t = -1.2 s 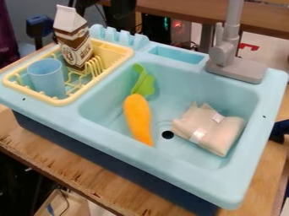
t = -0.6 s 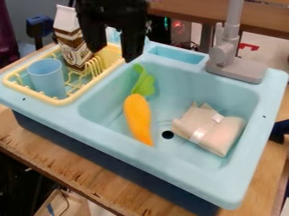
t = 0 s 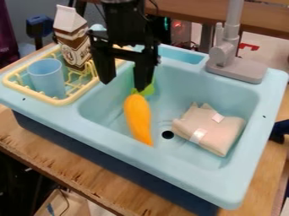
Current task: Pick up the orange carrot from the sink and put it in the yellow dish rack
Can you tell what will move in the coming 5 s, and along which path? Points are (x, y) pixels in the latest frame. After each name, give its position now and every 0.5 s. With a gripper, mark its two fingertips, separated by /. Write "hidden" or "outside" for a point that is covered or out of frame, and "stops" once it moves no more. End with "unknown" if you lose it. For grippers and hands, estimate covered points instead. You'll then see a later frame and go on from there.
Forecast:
orange toy carrot: (140, 107) (140, 107) (140, 108) (146, 106) (143, 72) (126, 36) (100, 33) (88, 36) (92, 52) (97, 60) (103, 60)
black robot gripper: (107, 83)/(141, 90) (120, 106)/(155, 115) (120, 115)/(154, 127) (130, 114)/(154, 124) (126, 76)/(145, 85) (106, 36)/(123, 46) (81, 34)/(97, 43) (70, 38)/(85, 47) (76, 54)/(90, 62) (80, 59)/(97, 69) (82, 56)/(105, 69)

